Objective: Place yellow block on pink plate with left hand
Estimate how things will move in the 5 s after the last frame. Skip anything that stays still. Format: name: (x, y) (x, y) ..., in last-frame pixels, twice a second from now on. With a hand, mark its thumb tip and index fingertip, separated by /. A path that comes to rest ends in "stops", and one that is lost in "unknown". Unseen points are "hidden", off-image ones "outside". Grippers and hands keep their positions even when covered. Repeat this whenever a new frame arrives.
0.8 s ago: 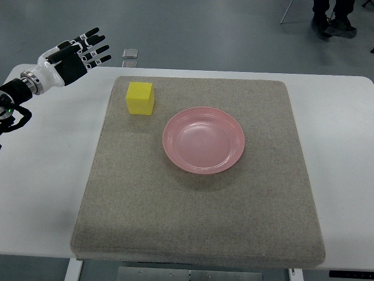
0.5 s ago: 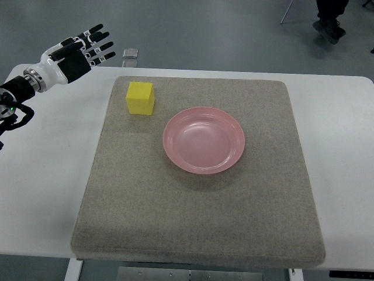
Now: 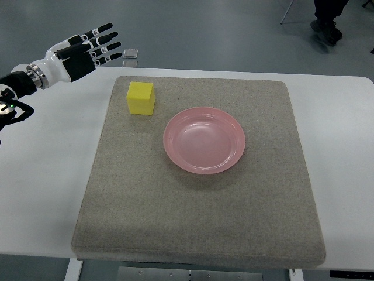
yellow block: (140, 98) (140, 98) (140, 98) (140, 98) (137, 90) (155, 95) (191, 123) (202, 131) (203, 135) stops
white and black robot hand: (110, 37)/(112, 25) (120, 80)/(126, 41) (130, 99)/(144, 62) (139, 112)/(158, 77) (140, 104)/(152, 82) (158, 108)/(169, 94) (191, 138)/(206, 124) (202, 143)/(224, 121) (204, 118)/(224, 77) (191, 82)/(203, 31) (133, 13)/(130, 1)

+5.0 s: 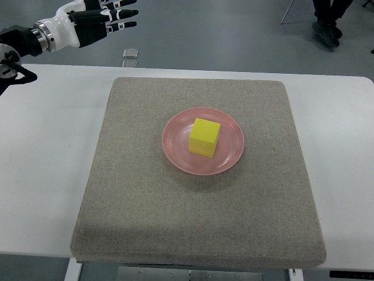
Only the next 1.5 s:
white and black robot hand: (133, 13)/(131, 0) (124, 21)/(125, 10) (115, 29)/(119, 21) (109, 34)/(115, 27)

